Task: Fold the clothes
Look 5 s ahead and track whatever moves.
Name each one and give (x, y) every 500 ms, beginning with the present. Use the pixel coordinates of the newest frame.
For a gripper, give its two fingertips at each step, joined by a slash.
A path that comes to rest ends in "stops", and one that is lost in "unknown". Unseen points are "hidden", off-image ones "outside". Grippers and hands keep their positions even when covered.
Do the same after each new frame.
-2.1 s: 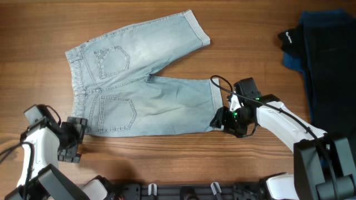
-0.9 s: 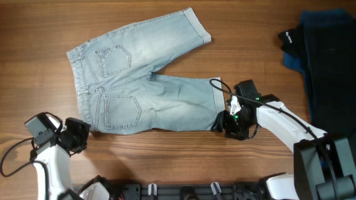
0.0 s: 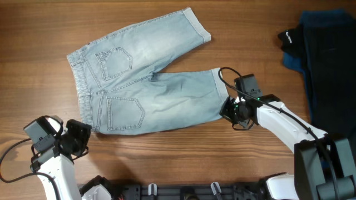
light blue denim shorts: (142, 79) (152, 86) (161, 86) (164, 80) (163, 75) (162, 73) (162, 73) (161, 73) (163, 73) (164, 72) (163, 75)
robot's left gripper: (89, 127)/(90, 127) (100, 140)/(100, 140) (112, 155)/(112, 155) (91, 110)/(91, 110) (87, 75)/(87, 75) (86, 86)/(93, 81) (76, 85)/(91, 75) (78, 89)/(93, 79) (78, 89)/(93, 79) (78, 90)/(94, 79) (79, 92)/(94, 82)
robot's right gripper: (224, 114)/(224, 115) (244, 98)/(244, 98) (251, 51)/(251, 51) (235, 37)/(236, 37) (236, 28)/(236, 28) (229, 34)/(237, 40) (230, 38)/(239, 43) (216, 46)/(228, 48) (232, 33)/(232, 33) (231, 57)/(241, 58) (222, 63)/(227, 64)

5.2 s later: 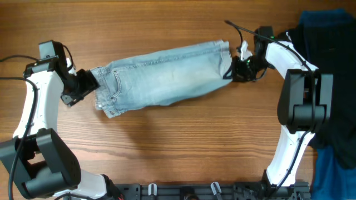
light blue denim shorts: (162, 77) (162, 78) (162, 78) (163, 77) (132, 81) (145, 85) (148, 87) (149, 89) (152, 90) (157, 92) (138, 82)
robot's left gripper: (80, 99)/(98, 87) (89, 115)/(106, 97) (103, 98)/(117, 85) (119, 88)/(120, 87) (76, 53)/(77, 52) (142, 62)/(144, 62) (140, 70)/(168, 66) (118, 89)/(125, 86) (123, 103)/(132, 99) (107, 101)/(125, 87) (140, 95)/(140, 95)
robot's right gripper: (225, 80)/(227, 81) (221, 79)/(231, 84) (221, 79)/(231, 84) (241, 68)/(253, 73) (263, 61)/(276, 67) (262, 61)/(275, 68) (252, 61)/(263, 66) (162, 92)/(170, 85) (175, 100)/(180, 98) (180, 101)/(190, 96) (180, 82)/(192, 76)

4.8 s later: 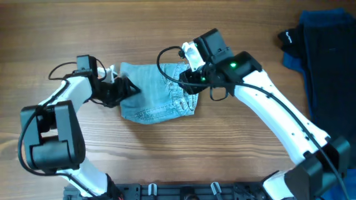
light blue denim shorts: (158, 93) (107, 66) (81, 64) (79, 60) (92, 51) (92, 51) (83, 55) (76, 58) stops
robot's left gripper: (128, 98)/(139, 91) (113, 62)/(113, 61) (66, 89)/(66, 88) (70, 83)/(70, 83) (91, 95)/(90, 77) (81, 53)/(81, 53) (85, 63)/(85, 63) (76, 67)/(76, 67) (83, 72)/(90, 64) (57, 97)/(94, 92) (51, 110)/(92, 106)
robot's right gripper: (180, 84)/(192, 77) (180, 82)/(192, 75) (180, 83)/(193, 77) (180, 83)/(193, 77) (181, 86)/(195, 80) (179, 82)/(193, 77) (174, 85)/(188, 82) (173, 83)/(187, 81) (173, 84)/(187, 81) (220, 47)/(253, 40) (223, 66)/(256, 62)

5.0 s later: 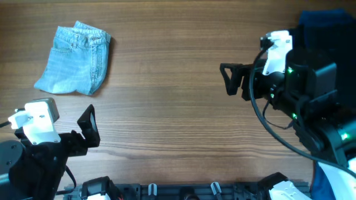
robot's left gripper: (51, 110)/(92, 106) (51, 110)/(92, 106) (52, 110)/(92, 106) (52, 110)/(92, 106) (52, 110)/(92, 106) (52, 110)/(92, 106) (52, 110)/(92, 106) (58, 102)/(99, 102) (87, 106)/(121, 111) (102, 106)/(131, 112) (104, 106)/(133, 112)
robot's right gripper: (223, 66)/(256, 62) (209, 61)/(239, 64) (244, 68)/(275, 71) (285, 67)/(314, 78) (267, 105)/(286, 115) (253, 106)/(277, 110) stops

